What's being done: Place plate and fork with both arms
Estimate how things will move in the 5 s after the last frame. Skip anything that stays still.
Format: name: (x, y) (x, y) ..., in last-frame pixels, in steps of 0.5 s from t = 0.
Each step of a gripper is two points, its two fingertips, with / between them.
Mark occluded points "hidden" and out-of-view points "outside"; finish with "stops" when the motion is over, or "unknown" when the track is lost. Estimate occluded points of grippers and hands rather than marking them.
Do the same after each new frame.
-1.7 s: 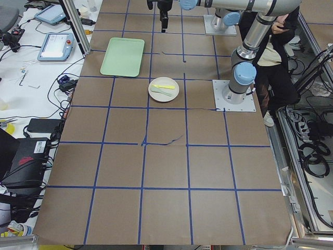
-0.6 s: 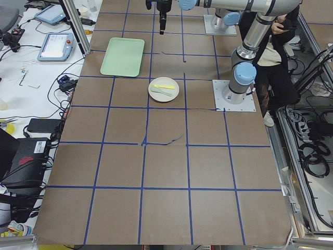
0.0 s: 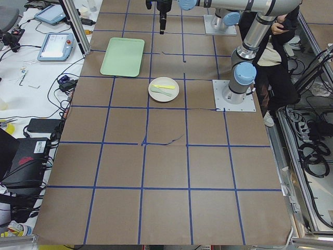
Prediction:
white round plate: (163, 89) (163, 89) (163, 89) (163, 89) (163, 89) (163, 89) (163, 89) (163, 89) (163, 88) (162, 87) (158, 83)
robot's left gripper: (162, 34)/(161, 24) (162, 35)/(161, 25) (162, 35)/(161, 25) (162, 35)/(161, 25) (162, 35)/(161, 25) (160, 44)/(161, 34) (161, 79)/(162, 68) (167, 100)/(168, 90) (166, 106)/(167, 97) (165, 105)/(165, 102) (158, 94)/(158, 93)

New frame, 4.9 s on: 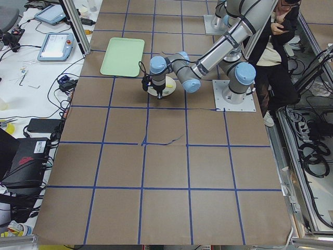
white round plate: (161, 86) (144, 71) (130, 59) (125, 56) stops
yellow plastic fork: (162, 85) hidden hidden hidden hidden (125, 54) stops
robot's left gripper: (161, 98)/(160, 96) (146, 78)/(146, 77) (132, 65)/(132, 64) (128, 66)/(128, 66) (126, 66)/(126, 64) (132, 62)/(130, 52) (154, 52)/(152, 41) (161, 41)/(159, 30) stops
robot's right gripper: outside outside outside outside outside outside outside outside outside outside (136, 22)/(137, 14)

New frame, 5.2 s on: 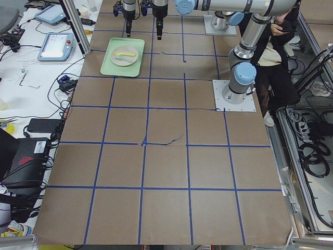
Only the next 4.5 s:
yellow plastic fork: (125, 54) (125, 54) (125, 54) (125, 54) (125, 54) (124, 41) (125, 41) (127, 43) stops
robot's right gripper: (130, 35)/(131, 26) (128, 51)/(130, 43) (130, 57)/(131, 51) (131, 57)/(131, 54) (131, 56)/(131, 54) (130, 42)/(130, 40) (132, 44)/(132, 42) (133, 38)/(134, 33) (145, 8)/(146, 1) outside

